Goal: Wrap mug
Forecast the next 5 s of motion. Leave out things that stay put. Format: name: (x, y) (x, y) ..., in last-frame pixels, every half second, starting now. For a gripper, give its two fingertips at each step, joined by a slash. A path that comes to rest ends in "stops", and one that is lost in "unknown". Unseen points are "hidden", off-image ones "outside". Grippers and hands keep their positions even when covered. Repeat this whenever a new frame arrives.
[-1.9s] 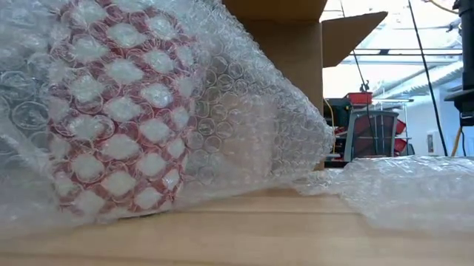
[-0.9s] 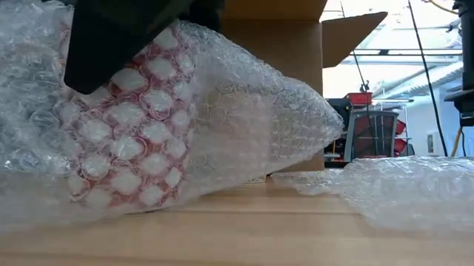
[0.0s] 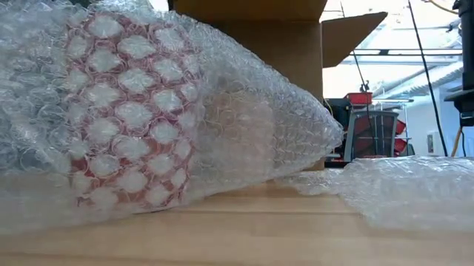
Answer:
clear bubble wrap sheet: (141, 117) (144, 116) (147, 116) (146, 116) (140, 117) (132, 115) (132, 115) (132, 115) (127, 115) (122, 115) (124, 112)
black robot gripper: outside outside (96, 0)/(159, 48) outside (106, 42)/(162, 66) outside outside (124, 0)/(161, 23) outside outside outside

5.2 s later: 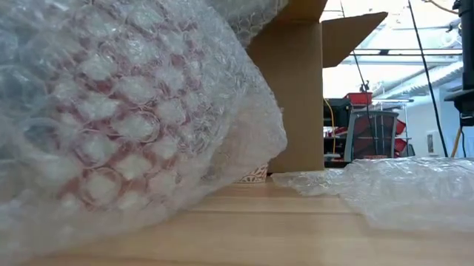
clear bubble wrap sheet: (125, 109) (129, 107) (129, 108) (126, 110) (124, 114) (121, 117) stops

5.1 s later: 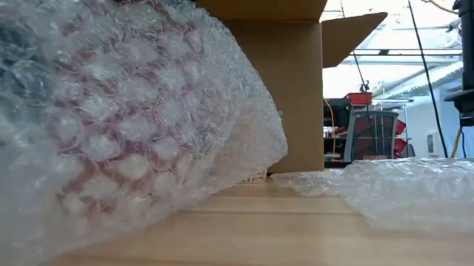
red and white patterned mug: (126, 107) (126, 107) (126, 107) (126, 107) (127, 108) (132, 109) (137, 111) stops
clear bubble wrap sheet: (121, 118) (121, 118) (122, 117) (124, 117) (124, 117) (128, 116) (131, 115) stops
black robot gripper: (118, 2)/(142, 27) (126, 0)/(148, 18) outside outside outside outside (89, 26)/(156, 52) (86, 31)/(156, 57) (82, 35)/(154, 61) (78, 37)/(151, 63) (76, 39)/(149, 63)

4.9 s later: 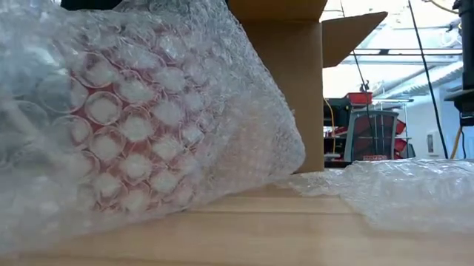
red and white patterned mug: (139, 112) (139, 112) (139, 112) (142, 111) (142, 111) (152, 114) (152, 113) (152, 112) (155, 112) (160, 112) (162, 112)
clear bubble wrap sheet: (133, 116) (133, 117) (133, 118) (136, 116) (135, 117) (133, 120) (133, 119) (133, 118) (127, 119) (120, 120) (117, 123)
black robot gripper: (77, 38)/(150, 63) (74, 43)/(144, 63) (67, 41)/(141, 61) outside outside (109, 91)/(161, 94) (118, 71)/(170, 85) (128, 52)/(180, 76) (115, 54)/(169, 78) (96, 61)/(154, 84) (93, 63)/(152, 85)

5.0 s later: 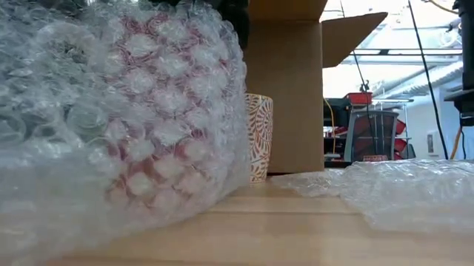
red and white patterned mug: (162, 112) (163, 111) (166, 111) (167, 111) (169, 110) (176, 112) (185, 115) (173, 110) (172, 109) stops
clear bubble wrap sheet: (117, 123) (117, 124) (119, 124) (121, 123) (123, 124) (127, 126) (132, 129) (126, 126) stops
black robot gripper: (93, 63)/(152, 85) (95, 54)/(154, 78) (125, 23)/(176, 57) (133, 37)/(185, 70) (141, 37)/(190, 73) (140, 33)/(188, 68) (133, 26)/(181, 59) (122, 63)/(181, 89) (126, 53)/(183, 81) (141, 15)/(189, 52) outside

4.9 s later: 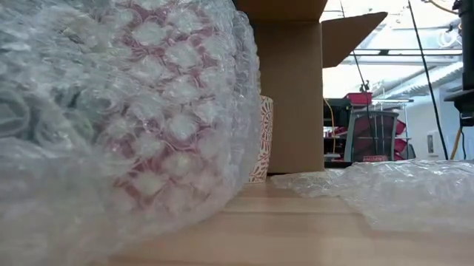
red and white patterned mug: (169, 106) (169, 106) (177, 108) (179, 106) (185, 110) (187, 111) (189, 112) (192, 113) stops
clear bubble wrap sheet: (123, 124) (124, 124) (127, 127) (127, 128) (132, 128) (133, 129) (134, 129) stops
black robot gripper: outside (137, 7)/(178, 37) (145, 36)/(187, 65) (142, 29)/(186, 61) (144, 11)/(191, 44) (144, 2)/(190, 31) (156, 0)/(196, 20) (174, 0)/(209, 9) outside outside outside

